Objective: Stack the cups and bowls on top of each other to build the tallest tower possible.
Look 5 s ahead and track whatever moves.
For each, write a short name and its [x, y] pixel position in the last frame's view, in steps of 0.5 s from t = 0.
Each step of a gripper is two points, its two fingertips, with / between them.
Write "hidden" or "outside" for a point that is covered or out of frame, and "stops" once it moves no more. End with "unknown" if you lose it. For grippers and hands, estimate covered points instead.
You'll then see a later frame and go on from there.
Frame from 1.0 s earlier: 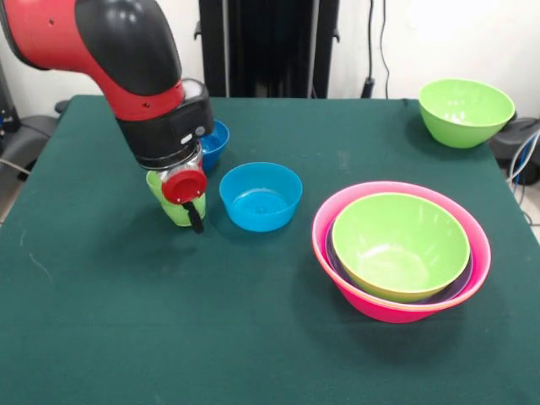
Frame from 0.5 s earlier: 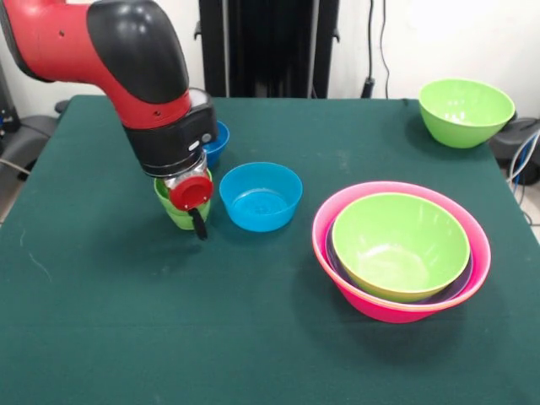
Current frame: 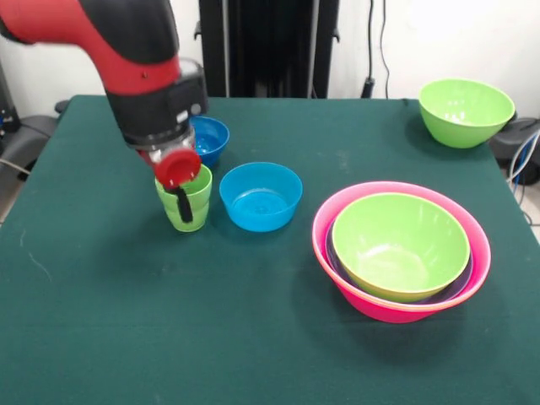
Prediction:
green plastic cup: [184, 197] [184, 197] [184, 197] [184, 197] [184, 197] [184, 197] [184, 197] [184, 197] [179, 197] [179, 197] [146, 206]
translucent light blue bowl: [261, 197] [261, 197] [261, 197] [261, 197] [261, 197] [261, 197] [261, 197] [261, 197] [261, 197] [256, 197] [236, 199]
gripper: [183, 216]/[172, 200] [172, 154]/[159, 138] [180, 129]/[166, 113] [229, 162]/[214, 148] [265, 197]/[248, 184] [270, 204]/[254, 191] [260, 209]/[247, 195] [256, 219]/[243, 204] [257, 238]/[245, 225] [257, 234]/[253, 230] [240, 230]/[238, 229]

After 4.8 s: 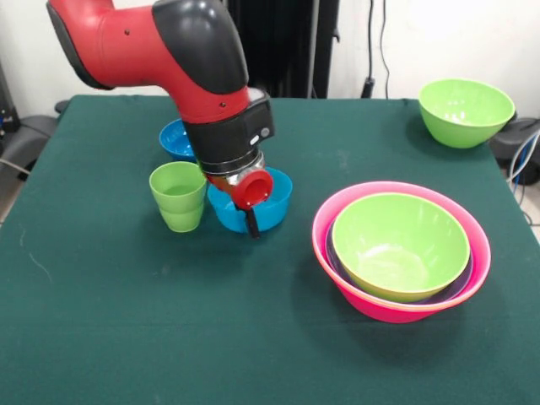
green plastic cup: [179, 197] [70, 227] [15, 304] hidden hidden hidden hidden hidden hidden hidden hidden
translucent light blue bowl: [250, 199] [204, 198] [203, 173] [237, 165] [287, 172] [350, 200] [387, 211] [402, 220] [400, 236] [398, 255] [398, 255]
gripper: [252, 235]/[249, 232] [230, 221]/[230, 221] [226, 184]/[226, 184] [265, 177]/[265, 177] [319, 187]/[319, 187] [375, 215]/[375, 215] [419, 232]/[419, 232] [448, 231]/[446, 230] [444, 233]/[419, 220] [387, 238]/[366, 224] [344, 244]/[328, 229]

